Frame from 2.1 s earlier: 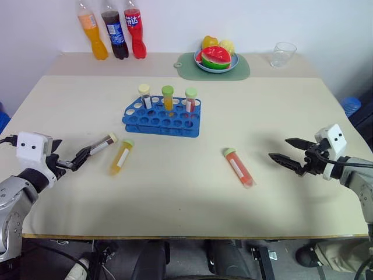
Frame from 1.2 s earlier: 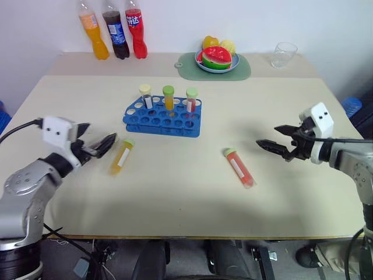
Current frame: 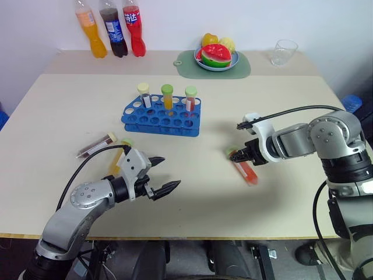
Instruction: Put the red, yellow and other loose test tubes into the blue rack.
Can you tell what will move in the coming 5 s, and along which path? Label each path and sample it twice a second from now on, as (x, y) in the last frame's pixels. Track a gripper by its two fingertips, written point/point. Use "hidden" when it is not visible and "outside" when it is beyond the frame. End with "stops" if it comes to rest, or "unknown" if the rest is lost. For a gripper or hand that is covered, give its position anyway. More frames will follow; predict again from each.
red test tube with green cap: (242, 166) (189, 110) (186, 104) (183, 107) (181, 107) (186, 116) (184, 117) (184, 117) (185, 117) (187, 117) (189, 117)
yellow test tube with green cap: (119, 157) (119, 157) (119, 157) (117, 159) (117, 159) (117, 159) (116, 159) (116, 158) (117, 154) (127, 129) (142, 94)
left gripper: (166, 159)/(181, 180) (139, 133)/(160, 145) (128, 133)/(152, 143) (129, 133)/(152, 142) (129, 134)/(153, 143) (118, 126)/(142, 137) (114, 135)/(133, 145) (116, 146)/(127, 154) (117, 146)/(126, 152) (124, 123)/(135, 126) (136, 90)/(150, 89)
right gripper: (230, 159)/(238, 152) (179, 101)/(193, 94) (177, 96)/(191, 92) (174, 99)/(188, 95) (173, 97)/(185, 94) (174, 97)/(198, 84) (180, 135)/(195, 110) (180, 169)/(187, 137) (179, 173)/(186, 141) (182, 172)/(190, 143) (185, 169)/(197, 144)

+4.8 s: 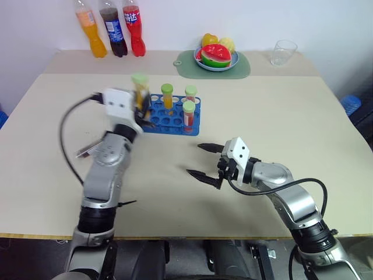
yellow test tube with green cap: (141, 96) (143, 90) (159, 101) (167, 106) (167, 113) stops
dark test tube with cream cap: (96, 145) (99, 145) (99, 145) (99, 145) (98, 145) (97, 145) (96, 144) (85, 109) (115, 90) (143, 98) (145, 104)
left gripper: (135, 92)/(149, 92) (136, 87)/(152, 86) (153, 96)/(166, 96) (160, 101)/(173, 101) (137, 82)/(162, 83) (91, 103)/(117, 112) (93, 128)/(108, 136) (82, 104)/(95, 108) (108, 83)/(123, 83) (136, 90)/(150, 90) (131, 95)/(148, 97)
right gripper: (186, 170)/(197, 145) (184, 167)/(196, 143) (183, 165)/(195, 141) (184, 164)/(196, 141) (184, 164)/(196, 141) (190, 168)/(200, 143) (188, 171)/(198, 144) (187, 173)/(197, 146) (185, 168)/(197, 145) (182, 163)/(197, 143) (190, 160)/(205, 140)

